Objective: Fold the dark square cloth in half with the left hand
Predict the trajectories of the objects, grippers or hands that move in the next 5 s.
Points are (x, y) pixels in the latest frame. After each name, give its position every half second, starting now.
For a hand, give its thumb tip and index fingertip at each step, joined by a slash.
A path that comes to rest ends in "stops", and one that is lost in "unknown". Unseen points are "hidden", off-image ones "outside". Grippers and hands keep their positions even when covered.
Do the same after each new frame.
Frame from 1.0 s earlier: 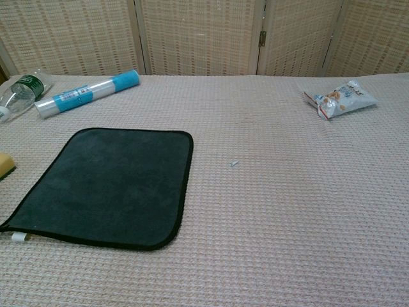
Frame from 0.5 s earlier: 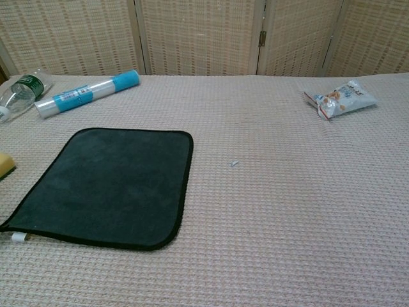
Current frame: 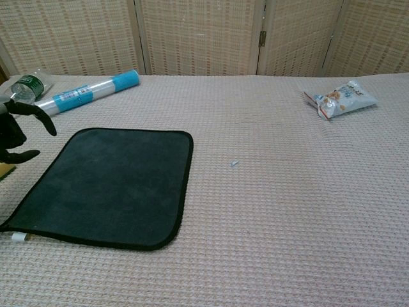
dark green and yellow cloth: (112, 187) (112, 187) (112, 187) (112, 187) (112, 187) (112, 187) (112, 186) (111, 185) (109, 190) (104, 200) (101, 203)
left robot hand: (39, 152)/(55, 134) (91, 133)/(100, 121) (110, 128)/(117, 120) (125, 132)/(130, 127) (125, 132)/(128, 130) (121, 134)/(124, 132) (121, 130)/(124, 127) (119, 131)/(123, 126) (106, 148)/(111, 143) (87, 181)/(91, 175) (77, 191)/(82, 184)

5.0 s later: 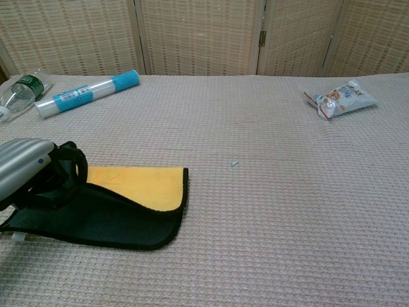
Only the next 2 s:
left robot hand: (77, 191)/(82, 184) (66, 199)/(72, 192) (60, 210)/(70, 199) (51, 208)/(73, 177) (5, 177)/(30, 138)

